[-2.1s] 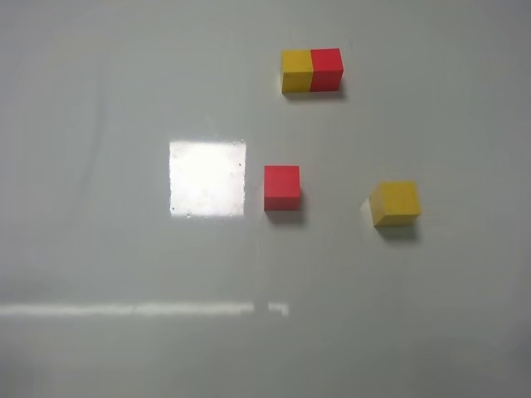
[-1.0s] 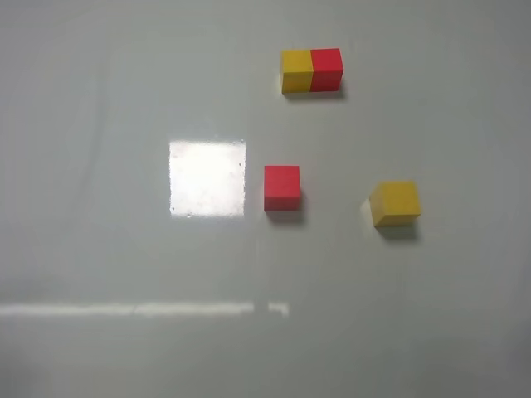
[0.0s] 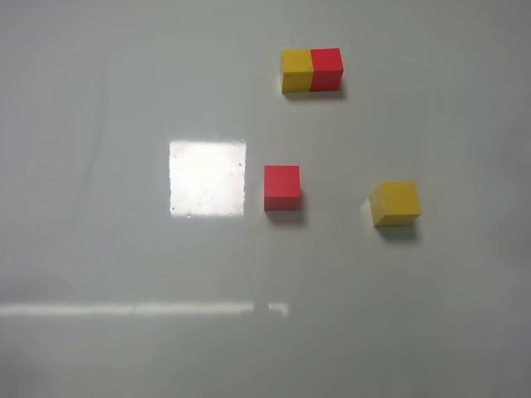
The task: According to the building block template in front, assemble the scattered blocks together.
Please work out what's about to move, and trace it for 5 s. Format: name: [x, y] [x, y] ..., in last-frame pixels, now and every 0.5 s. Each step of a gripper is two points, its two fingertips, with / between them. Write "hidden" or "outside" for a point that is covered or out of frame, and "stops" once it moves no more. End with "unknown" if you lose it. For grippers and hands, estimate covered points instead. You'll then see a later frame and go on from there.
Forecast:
yellow cube: [395, 203] [395, 203] [395, 203] [395, 203] [398, 202] [385, 180] [335, 128] hidden hidden hidden hidden
black robot gripper: outside [408, 236]/[405, 150] [393, 233]/[390, 158] [385, 243]/[383, 178] [391, 242]/[388, 186] [383, 202]/[379, 164] [311, 163]/[310, 116] [250, 180]/[253, 140] [238, 197]/[240, 159] [242, 202]/[244, 166] [248, 203]/[252, 167]

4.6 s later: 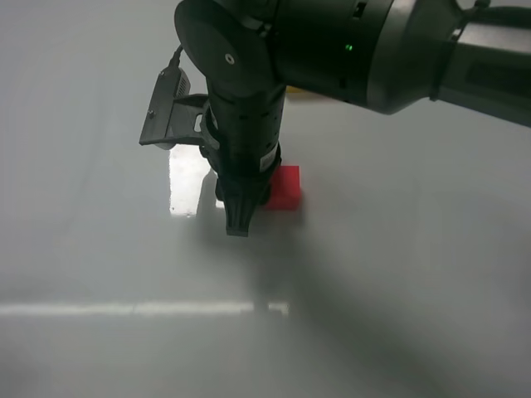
red cube: [282, 187] [287, 188] [290, 189] [292, 189] [293, 188] hidden hidden hidden [280, 186] stops
black robot gripper: [243, 202]/[246, 166] [250, 203]/[254, 167] [259, 207]/[262, 167] [269, 218]/[271, 165] [278, 226]/[279, 163] [280, 216]/[280, 166] [282, 206]/[280, 168] [275, 202]/[277, 169] [261, 205]/[268, 168] stops

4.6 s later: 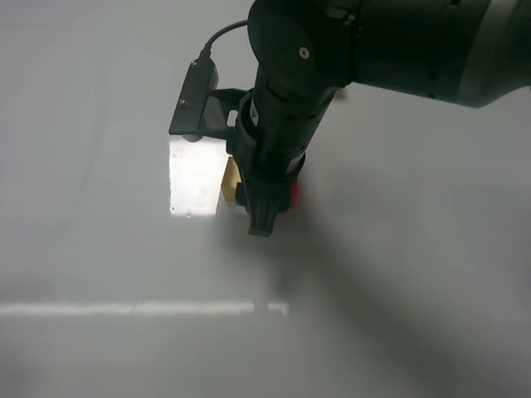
yellow cube: [242, 182] [246, 183] [250, 185] [252, 186] [253, 185] [253, 185] [259, 184] [288, 174] [301, 168] stops
red cube: [280, 186] [283, 186] [286, 187] [288, 187] [288, 187] [288, 187] [295, 186] [323, 176] [336, 170] stops
black robot gripper: [261, 206]/[268, 168] [264, 207]/[270, 169] [266, 207]/[272, 169] [264, 207]/[271, 159] [267, 211]/[274, 158] [268, 213]/[275, 163] [276, 208]/[280, 168] [305, 198]/[309, 159] [319, 194]/[322, 154] [318, 200]/[324, 146] [338, 166]/[348, 105]

